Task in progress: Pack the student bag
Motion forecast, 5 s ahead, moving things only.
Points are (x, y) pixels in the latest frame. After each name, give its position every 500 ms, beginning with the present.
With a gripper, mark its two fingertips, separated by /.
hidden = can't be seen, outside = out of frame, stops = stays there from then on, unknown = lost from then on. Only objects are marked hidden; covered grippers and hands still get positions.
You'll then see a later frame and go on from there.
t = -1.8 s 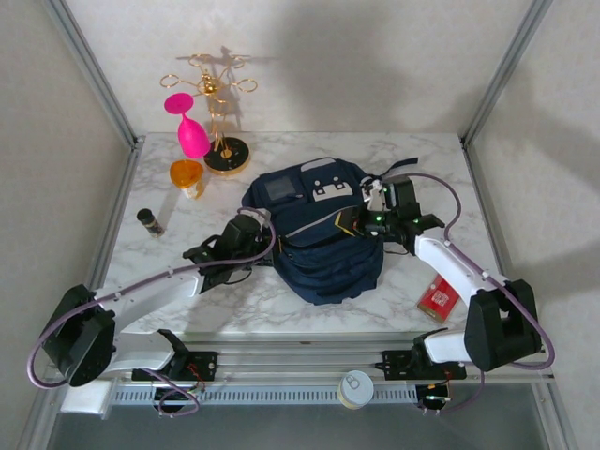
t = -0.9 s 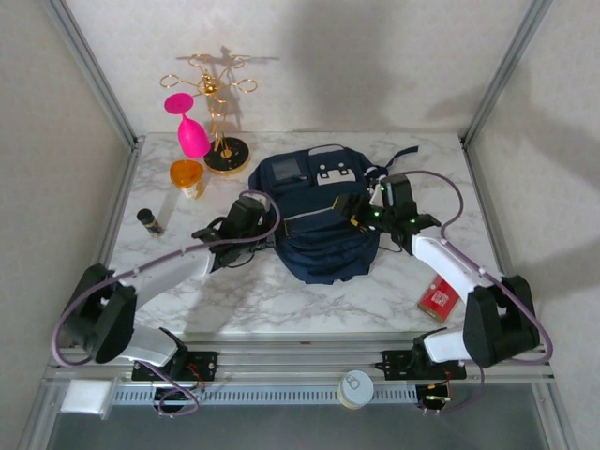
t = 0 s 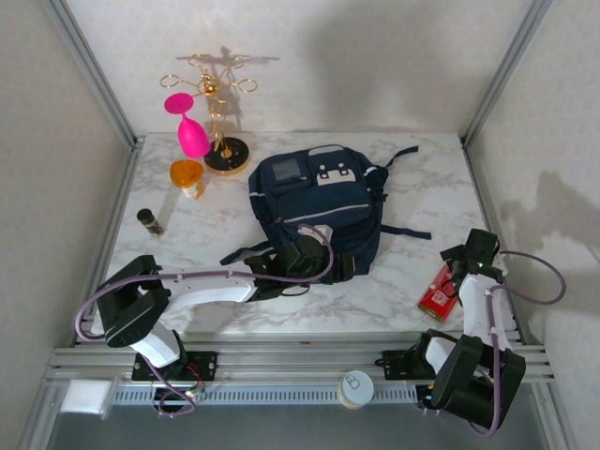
flat red box: (443, 292) (439, 290) (423, 280) (419, 276) (415, 271) (397, 281) (396, 283) (380, 289) (356, 289) (352, 289) (350, 289)
robot's left gripper: (330, 261)/(351, 262) (333, 261)/(356, 261) (333, 262)/(356, 261) (344, 263)/(367, 260) (347, 256)/(369, 250) (342, 245)/(364, 240) (359, 288)/(379, 284) (345, 288)/(363, 282) (305, 277)/(325, 271) (316, 283)/(327, 280) (315, 284)/(317, 283)
robot's right gripper: (453, 260)/(466, 292) (443, 272)/(456, 304) (408, 257)/(425, 285) (429, 225)/(447, 252) (420, 224)/(438, 248) (397, 234)/(417, 257) (407, 240)/(425, 264) (385, 255)/(404, 277) (370, 262)/(390, 285) (367, 270)/(392, 287) (353, 268)/(376, 282)

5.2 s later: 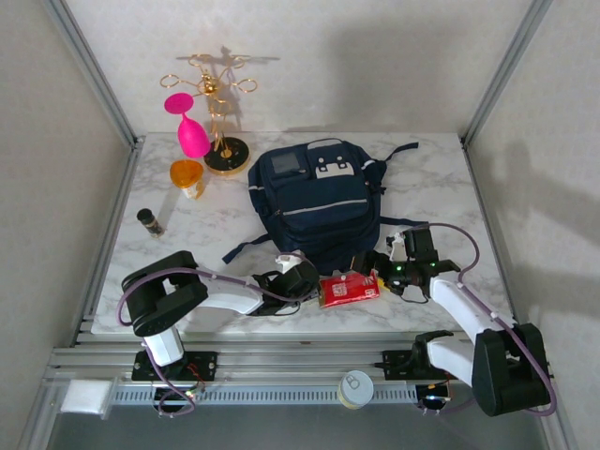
flat red box: (349, 289) (344, 290) (342, 287) (350, 278) (366, 254) (376, 239) (378, 234) (374, 233) (355, 227) (333, 220) (335, 221)
robot's left gripper: (314, 283)/(315, 282) (312, 281)/(312, 281) (311, 281)/(312, 280) (299, 269)/(306, 267) (300, 210)/(324, 220) (301, 208)/(321, 228) (306, 201)/(321, 215) (320, 215)/(320, 215) (322, 200)/(322, 200) (320, 197)/(321, 197) (320, 195)/(320, 195)
robot's right gripper: (352, 268)/(374, 281) (349, 272)/(365, 282) (358, 275)/(360, 277) (366, 266)/(367, 267) (384, 241)/(384, 241) (400, 228)/(400, 228) (400, 227)/(401, 227) (398, 225)/(399, 225) (373, 217)/(373, 217) (340, 202)/(346, 208) (365, 216)/(375, 223)

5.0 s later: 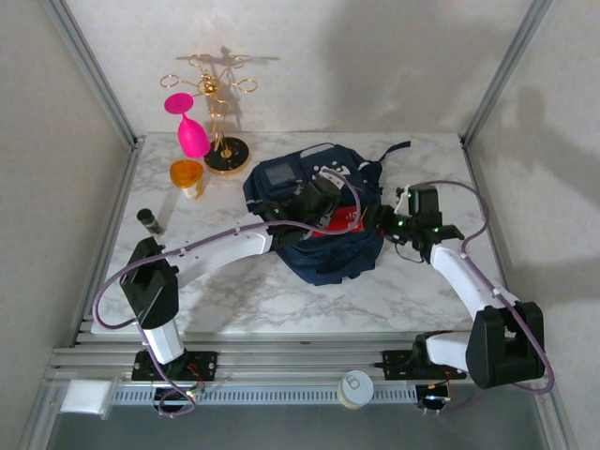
navy blue backpack: (316, 212) (318, 214) (319, 216) (320, 217) (321, 217) (330, 213) (338, 209) stops
robot's left gripper: (320, 195)/(320, 195) (322, 194)/(322, 194) (329, 197)/(329, 197) (337, 196)/(337, 196) (341, 201)/(341, 201) (341, 201)/(341, 201) (364, 200)/(371, 199) (300, 191)/(313, 184) (285, 216)/(297, 210) (285, 230)/(295, 223) (288, 236)/(297, 229)
robot's right gripper: (364, 217)/(374, 224) (349, 227)/(351, 228) (355, 204)/(359, 207) (361, 218)/(367, 220) (338, 221)/(338, 221) (347, 212)/(349, 213) (396, 210)/(402, 214) (344, 229)/(360, 234) (319, 241)/(333, 247) (318, 240)/(328, 245) (322, 244)/(328, 246)

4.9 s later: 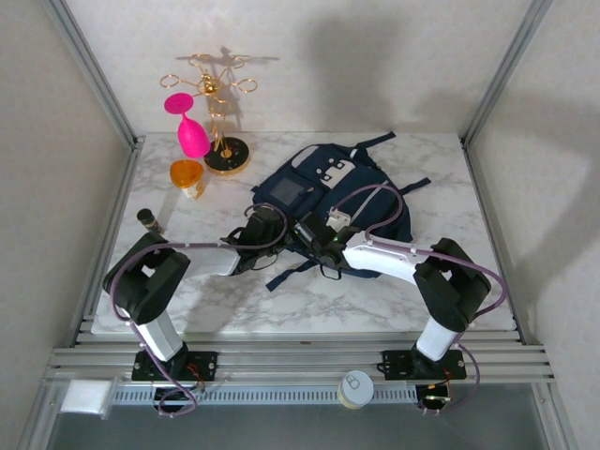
navy blue backpack: (337, 208) (336, 207) (335, 205) (335, 205) (335, 205) (333, 205) (322, 206) (318, 206) stops
robot's left gripper: (288, 236)/(298, 228) (286, 234)/(295, 226) (275, 225)/(283, 218) (310, 226)/(319, 218) (317, 227)/(324, 219) (316, 228)/(320, 222) (293, 215)/(293, 215) (274, 215)/(282, 210) (296, 235)/(307, 223) (298, 239)/(305, 226) (301, 233)/(304, 229)
robot's right gripper: (320, 243)/(328, 246) (328, 243)/(328, 243) (344, 248)/(345, 248) (345, 250)/(346, 250) (343, 251)/(344, 251) (340, 249)/(341, 249) (323, 246)/(323, 246) (330, 241)/(330, 241) stops

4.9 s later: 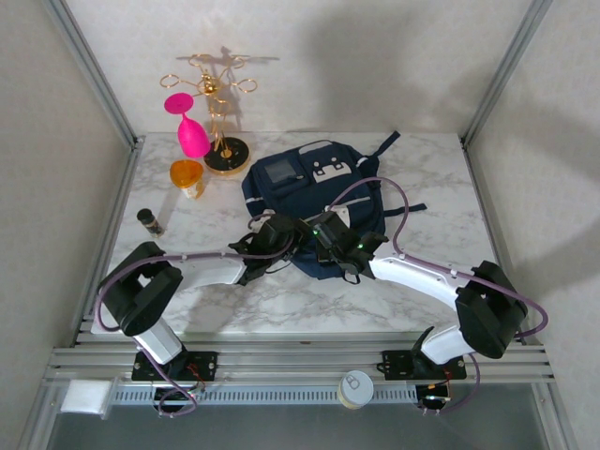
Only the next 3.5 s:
navy blue backpack: (318, 206) (311, 210) (302, 213) (300, 213) (300, 213) (298, 208) stops
robot's left gripper: (301, 234)/(305, 227) (287, 229)/(287, 228) (260, 222)/(260, 222) (270, 226)/(281, 215) (301, 233)/(306, 224) (278, 236)/(283, 228) (259, 226)/(278, 211) (141, 255)/(170, 233)
robot's right gripper: (328, 242)/(329, 242) (335, 240)/(336, 240) (348, 231)/(348, 231) (343, 229)/(344, 229) (345, 228)/(346, 227) (348, 214)/(348, 214) (353, 189)/(389, 189) (431, 226)/(461, 242)

